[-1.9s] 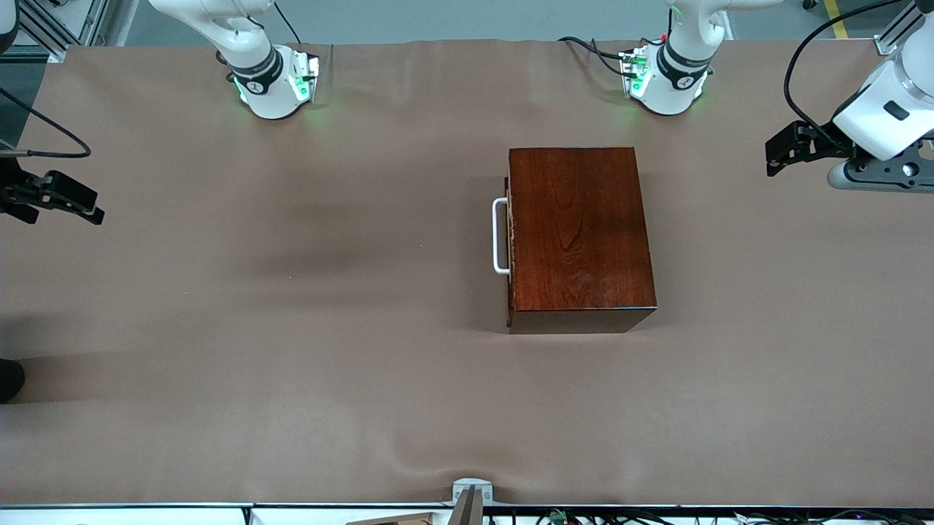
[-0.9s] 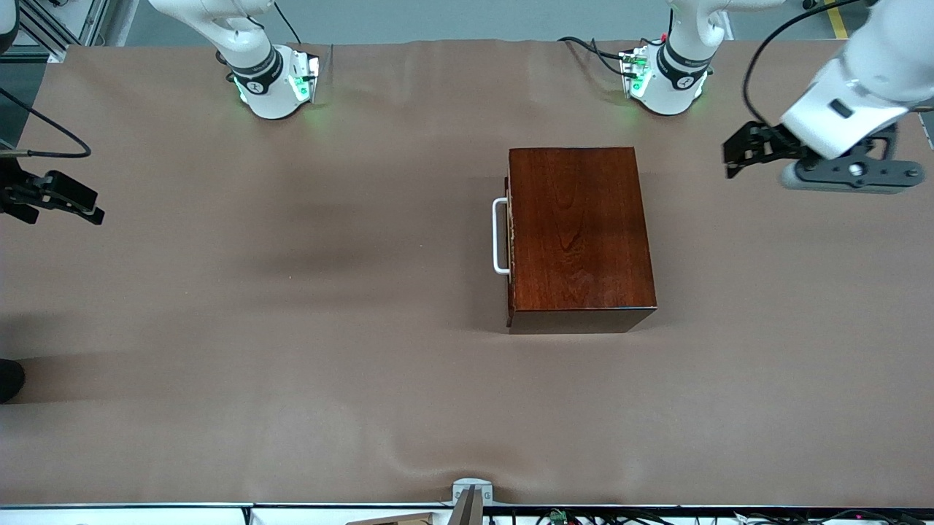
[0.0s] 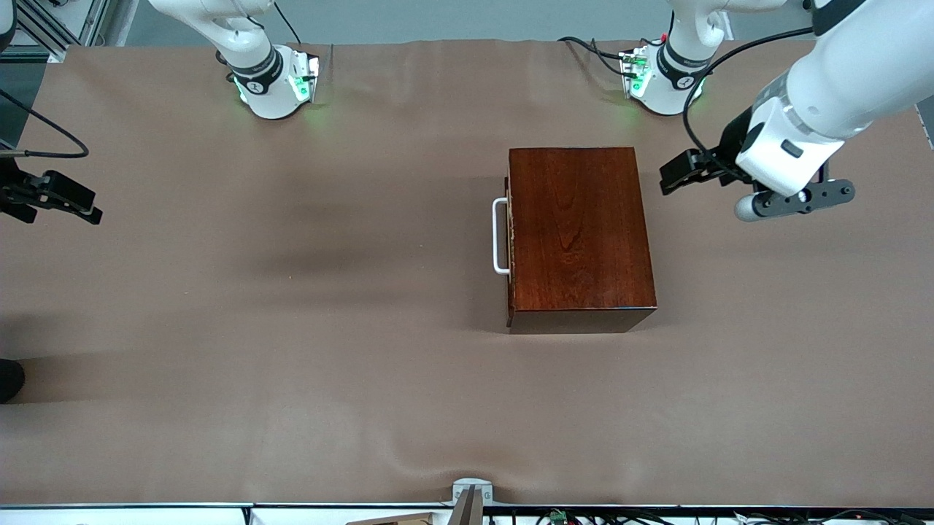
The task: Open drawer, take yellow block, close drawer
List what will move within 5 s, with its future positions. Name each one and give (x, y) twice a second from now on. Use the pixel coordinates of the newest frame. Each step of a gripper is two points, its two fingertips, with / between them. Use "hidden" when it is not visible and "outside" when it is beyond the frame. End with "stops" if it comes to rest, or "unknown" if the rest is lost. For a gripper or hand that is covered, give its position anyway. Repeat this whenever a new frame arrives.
robot's left gripper: (664, 189)/(718, 181) (624, 204)/(676, 189) (517, 199)/(567, 186) (460, 206)/(506, 191) (448, 216)/(492, 201) (442, 241)/(484, 227) (446, 246)/(488, 234) (450, 249)/(490, 239) (455, 242)/(495, 233) stops

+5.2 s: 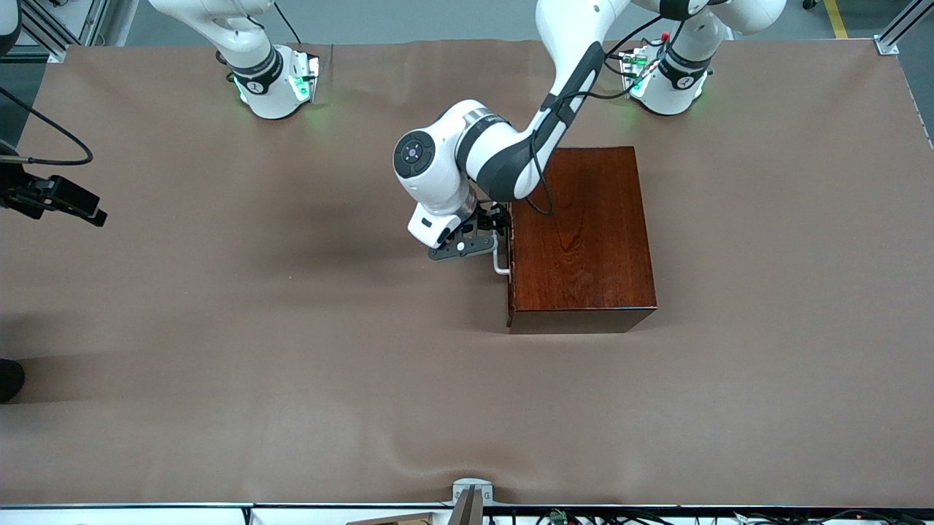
wooden drawer with white handle: (569, 238) (569, 238) (559, 238) (550, 238) (549, 238) (541, 238) (531, 238) (522, 238) (516, 238) (509, 238) (507, 238)
yellow block: hidden hidden (520, 273) (513, 273) (512, 273) (505, 273) (494, 273) (485, 273) (478, 272) (471, 271) (469, 272)
robot's left gripper: (460, 240)/(499, 231) (456, 248)/(495, 239) (447, 253)/(487, 242) (435, 251)/(474, 241) (435, 249)/(474, 237) (434, 242)/(473, 231) (423, 241)/(462, 231) (405, 241)/(446, 233) (403, 242)/(444, 234) (394, 236)/(434, 230) (393, 236)/(434, 230)

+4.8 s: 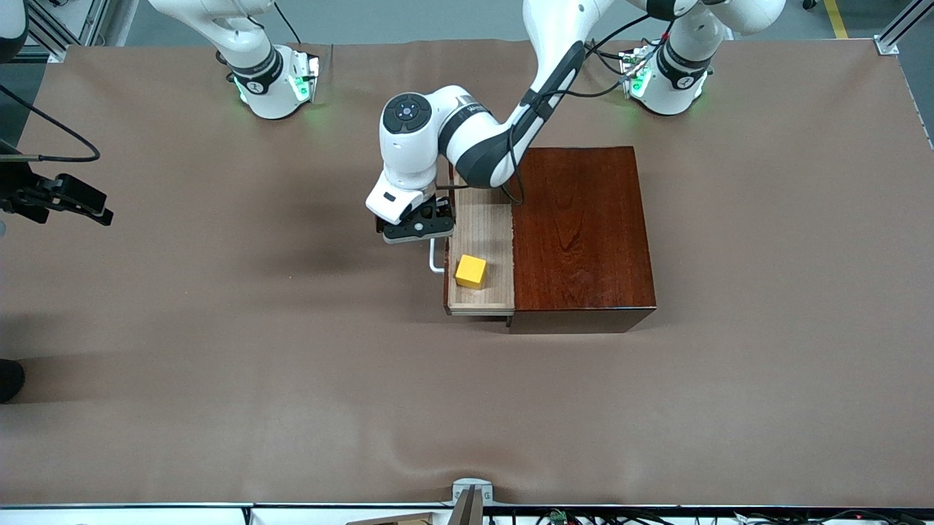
robot's left gripper: (393, 236)/(434, 230) (386, 233)/(428, 229) (381, 227)/(424, 223) (422, 238)/(470, 228) (492, 247)/(541, 234) (601, 255)/(649, 239) (691, 262)/(740, 245) (745, 265)/(800, 257) (742, 255)/(799, 252) (734, 258)/(790, 257) (733, 258)/(789, 258)
robot's right gripper: (48, 218)/(108, 220) (50, 218)/(109, 220) (50, 218)/(109, 220) (52, 218)/(112, 220) (62, 219)/(120, 221) (118, 221)/(170, 235) (228, 230)/(269, 258) (370, 210)/(394, 249) (460, 199)/(471, 240) (469, 222)/(470, 263) (469, 240)/(468, 280)

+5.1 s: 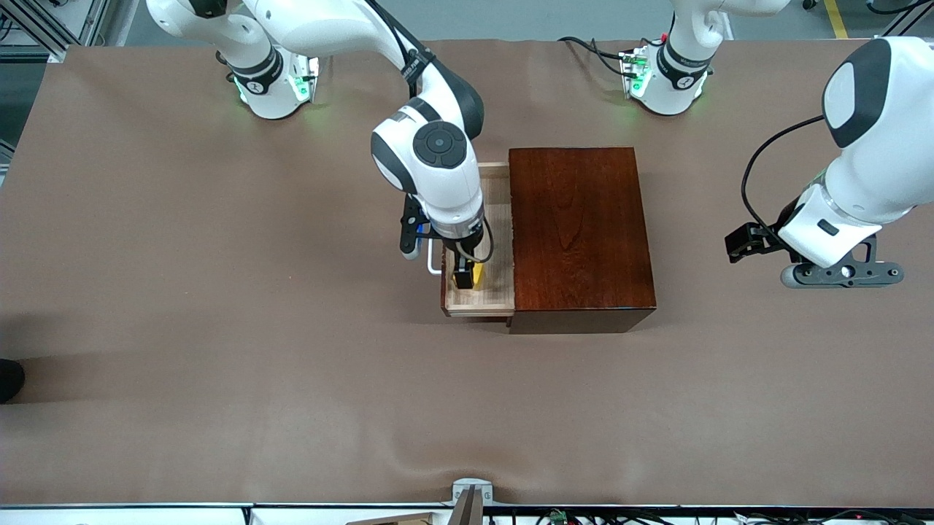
yellow block: (468, 273) (468, 273) (468, 273) (469, 273) (472, 270) (460, 247) (364, 229) (216, 245) (142, 255) (169, 271) (211, 296)
robot's left gripper: (733, 258)/(789, 258) (734, 259)/(791, 258) (734, 259)/(790, 258) (734, 259)/(790, 258) (728, 260)/(782, 254) (703, 262)/(751, 243) (657, 258)/(696, 227) (574, 263)/(601, 224) (498, 248)/(516, 206) (444, 246)/(448, 204) (419, 256)/(419, 217)
robot's right gripper: (469, 243)/(468, 283) (468, 248)/(467, 288) (467, 254)/(465, 293) (467, 259)/(466, 292) (471, 262)/(470, 285) (467, 234)/(469, 259) (353, 222)/(370, 246) (186, 243)/(211, 258) (118, 251)/(145, 255) (154, 269)/(178, 271) (199, 297)/(221, 298)

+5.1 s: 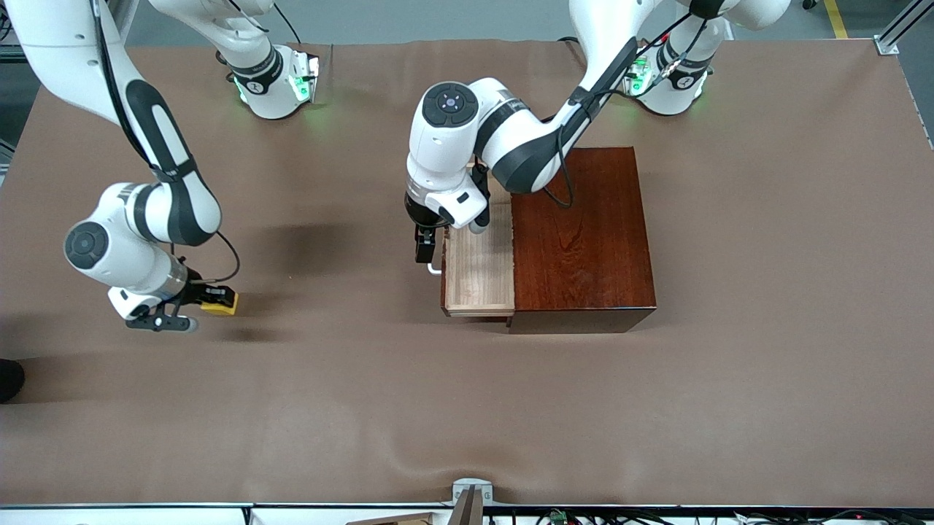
wooden drawer with white handle: (505, 238) (505, 238) (505, 238) (506, 238) (513, 238) (532, 238) (557, 238) (566, 238) stops
yellow block: (220, 302) (241, 318) (250, 325) stops
robot's left gripper: (420, 258)/(420, 219) (424, 260)/(424, 221) (429, 255)/(430, 216) (436, 249)/(437, 209) (444, 248)/(444, 208) (465, 246)/(463, 206) (489, 245)/(487, 205) (509, 248)/(505, 208) (499, 251)/(496, 211) (518, 277)/(520, 236) (609, 339)/(606, 291)
robot's right gripper: (206, 302)/(228, 303) (231, 320)/(252, 321) (237, 324)/(258, 326) (224, 329)/(259, 333) (190, 307)/(232, 309) (130, 245)/(179, 248) (56, 195)/(113, 201) (53, 195)/(110, 200) (58, 196)/(115, 200) (57, 195)/(114, 200) (50, 194)/(108, 199)

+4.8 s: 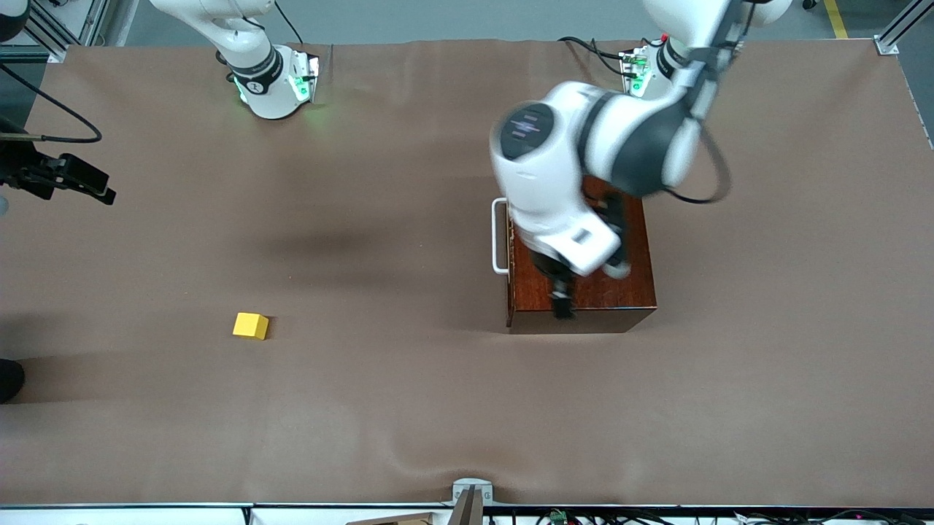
robot's left gripper: (569, 315)/(569, 269) (671, 360)/(665, 308) (745, 342)/(747, 291) (776, 276)/(794, 234) (763, 223)/(804, 201) (777, 212)/(830, 204) (783, 201)/(843, 200) (783, 200)/(842, 201) (781, 200)/(841, 201) (790, 190)/(850, 190) (796, 195)/(856, 194)

